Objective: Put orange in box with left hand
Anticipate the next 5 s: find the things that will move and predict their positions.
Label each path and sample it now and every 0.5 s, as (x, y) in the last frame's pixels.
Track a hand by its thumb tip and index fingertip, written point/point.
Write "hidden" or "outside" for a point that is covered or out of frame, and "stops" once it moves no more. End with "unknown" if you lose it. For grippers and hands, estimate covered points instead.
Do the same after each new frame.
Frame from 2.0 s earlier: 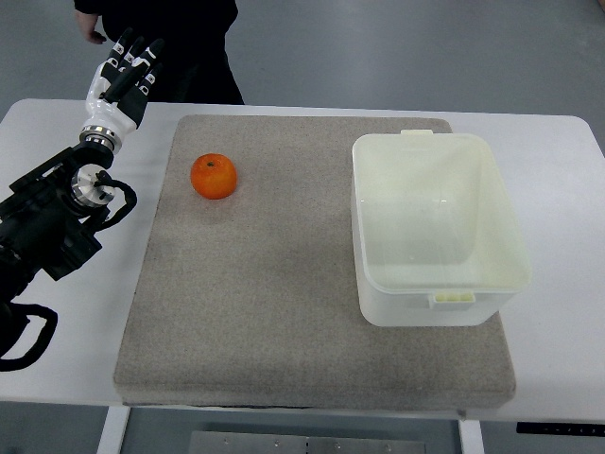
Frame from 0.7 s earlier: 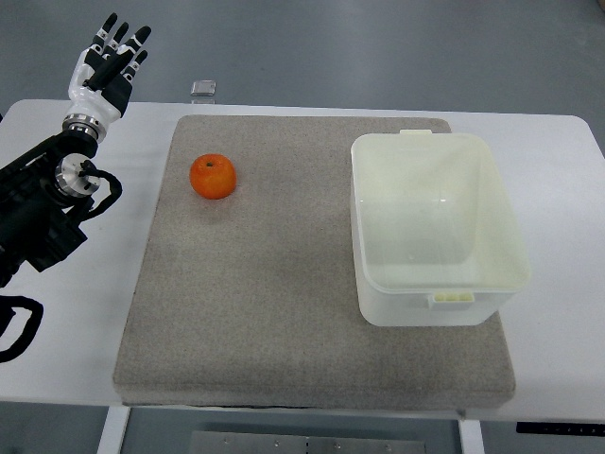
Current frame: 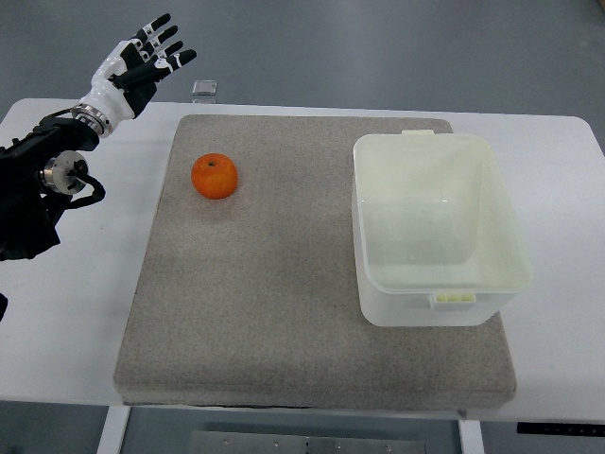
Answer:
orange: (214, 176) (214, 176) (214, 176) (214, 176) (214, 176) (214, 176) (214, 176) (208, 165) (196, 138) (200, 94) (249, 81)
black and white robot hand: (194, 54)/(168, 16) (226, 135)/(234, 73) (202, 164)/(237, 103) (196, 192)/(247, 141) (187, 199)/(243, 154) (193, 206)/(250, 164) (192, 207)/(248, 165) (192, 192)/(237, 158) (187, 164)/(223, 130) (195, 122)/(227, 86) (241, 112)/(279, 73)

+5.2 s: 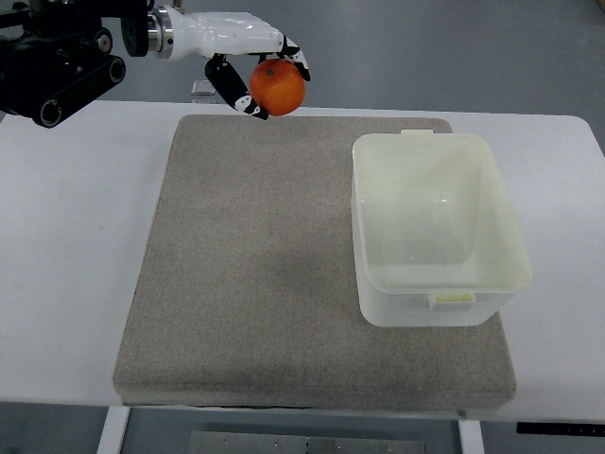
orange: (277, 87) (357, 127) (437, 168) (430, 191) (429, 214) (437, 235) (448, 252) (464, 259) stops
black and white robot hand: (267, 118)/(308, 79) (338, 159)/(395, 126) (410, 200)/(481, 172) (406, 221)/(471, 195) (401, 234)/(468, 206) (398, 236)/(478, 203) (393, 227)/(483, 187) (364, 161)/(447, 113) (280, 57)/(334, 5) (263, 62)/(286, 4) (246, 68)/(238, 4)

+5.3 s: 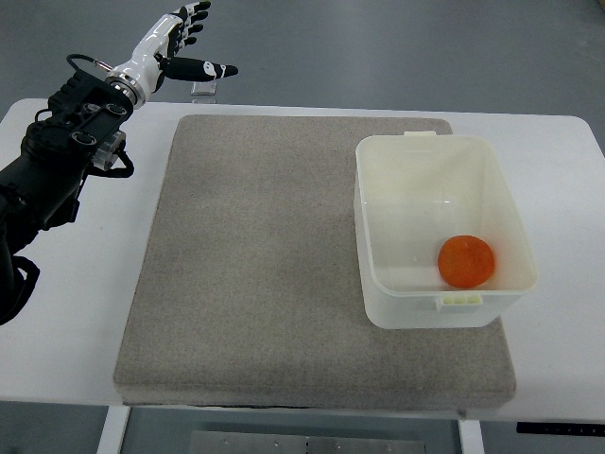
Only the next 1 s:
black and white robot hand: (236, 71)/(209, 4) (224, 65)/(194, 15) (212, 60)/(179, 26)

